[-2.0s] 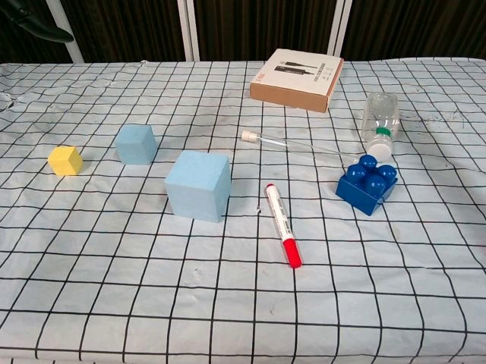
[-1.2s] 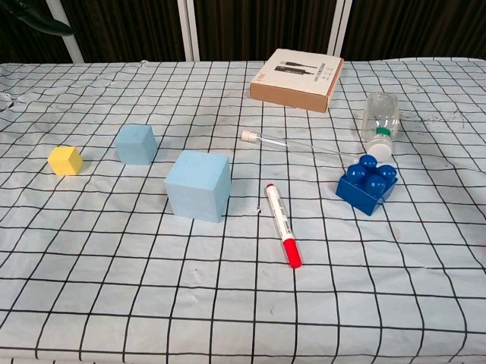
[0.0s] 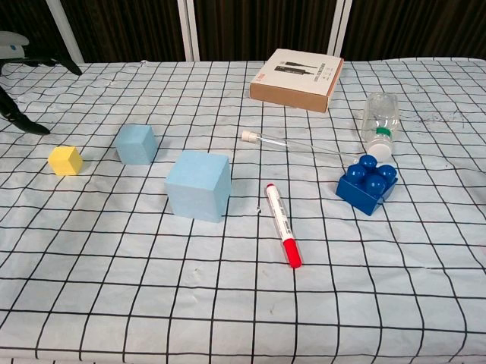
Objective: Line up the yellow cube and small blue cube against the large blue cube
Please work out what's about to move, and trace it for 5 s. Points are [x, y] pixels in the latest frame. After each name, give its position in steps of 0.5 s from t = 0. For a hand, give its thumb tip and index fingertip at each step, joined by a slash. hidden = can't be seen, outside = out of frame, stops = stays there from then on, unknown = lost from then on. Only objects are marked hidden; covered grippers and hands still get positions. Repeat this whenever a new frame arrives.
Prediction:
small blue cube: [137, 144] [137, 144] [137, 144] [138, 142] [142, 140] [141, 162] [158, 177] [168, 180] stops
silver and black robot hand: [49, 133]/[80, 74] [106, 146]/[128, 104] [130, 157]/[145, 126] [133, 154]/[146, 124] [136, 152]/[150, 120] [133, 175]/[153, 141] [152, 190]/[172, 156] [162, 196]/[182, 159] [155, 195]/[185, 145] [114, 165]/[144, 114] [66, 165]/[87, 131]

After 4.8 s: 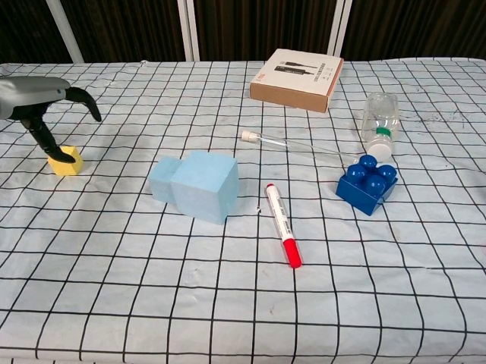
yellow cube: [65, 161] [65, 161] [67, 160] [83, 147] [127, 158] [141, 166] [143, 170] [150, 173] [152, 175] stops
silver and black robot hand: [74, 161]/[99, 121] [53, 171]/[68, 146] [61, 167]/[71, 146] [77, 153]/[87, 133] [120, 164]/[133, 145] [134, 171]/[149, 152] [136, 175]/[150, 156] [144, 178]/[157, 159] [147, 180]/[160, 160] stops

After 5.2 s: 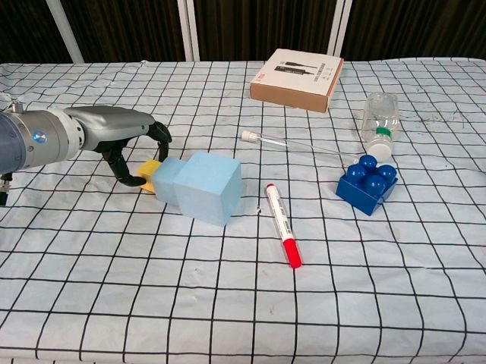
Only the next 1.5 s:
silver and black robot hand: [145, 181]/[162, 162] [134, 179]/[166, 138] [101, 136]/[137, 77] outside

